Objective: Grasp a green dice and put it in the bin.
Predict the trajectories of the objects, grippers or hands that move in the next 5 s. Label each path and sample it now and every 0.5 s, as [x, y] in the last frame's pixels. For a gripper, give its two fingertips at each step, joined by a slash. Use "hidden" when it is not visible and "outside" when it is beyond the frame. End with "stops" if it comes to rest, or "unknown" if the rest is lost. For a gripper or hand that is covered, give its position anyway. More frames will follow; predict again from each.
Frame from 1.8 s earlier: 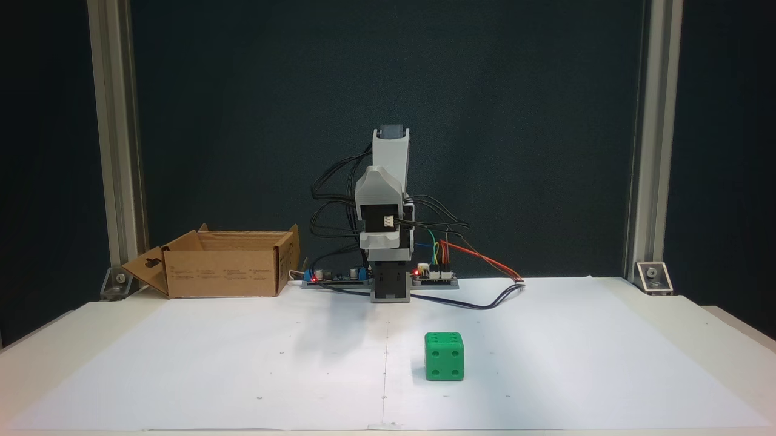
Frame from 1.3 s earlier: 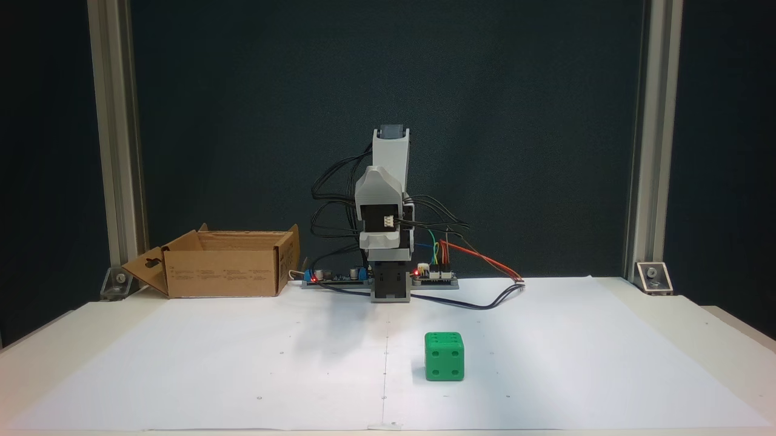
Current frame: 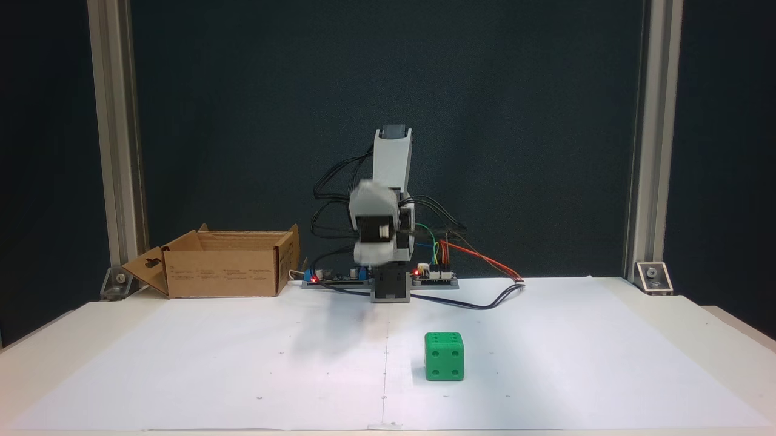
gripper: [376, 161]/[375, 211] [355, 184]/[359, 237] [376, 183]/[380, 222] [423, 173]/[423, 203] [445, 209]/[445, 233] [450, 279]/[448, 286] [467, 293]/[462, 298] [471, 323]/[466, 323] [467, 346]/[462, 343] [466, 359]/[461, 353] [467, 388]/[462, 377]

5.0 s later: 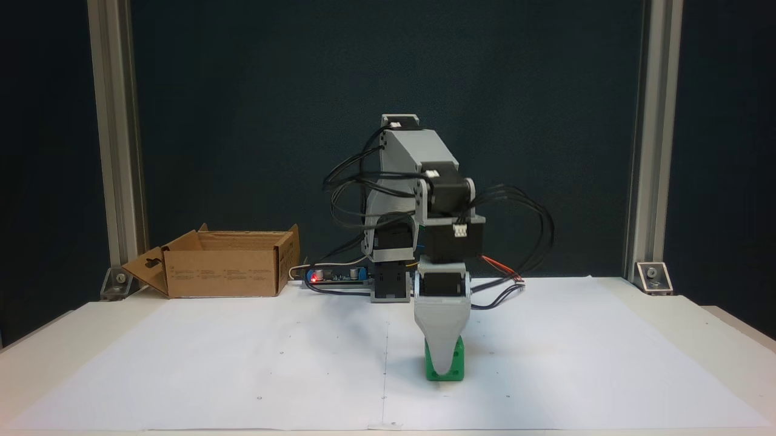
green dice: [444, 356] [439, 338] [430, 294] [363, 209] [282, 184] [243, 210] [232, 240] hidden hidden hidden hidden
gripper: [467, 388]/[462, 377] [464, 403]/[462, 394] [455, 342]/[453, 340] [365, 213]/[375, 225] [220, 176]/[236, 189] [195, 200]/[211, 209] [189, 234]/[213, 243] [146, 161]/[180, 189] [270, 111]/[289, 161] [357, 206]/[360, 249] [379, 185]/[376, 239]

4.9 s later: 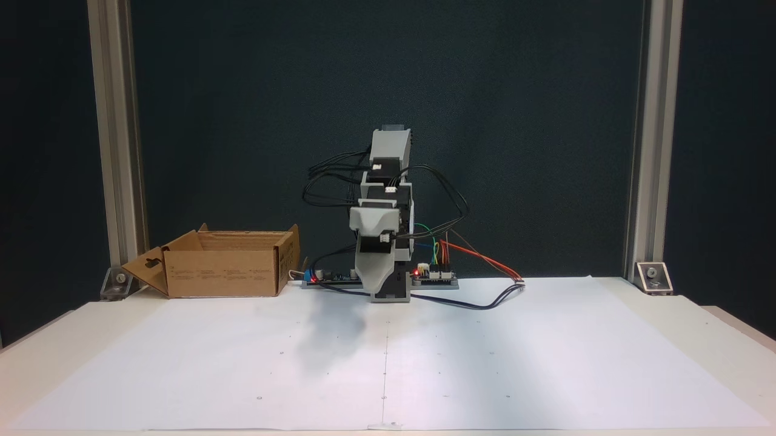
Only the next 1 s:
gripper: [376, 199]/[374, 250] [380, 157]/[376, 211] [384, 137]/[378, 182]

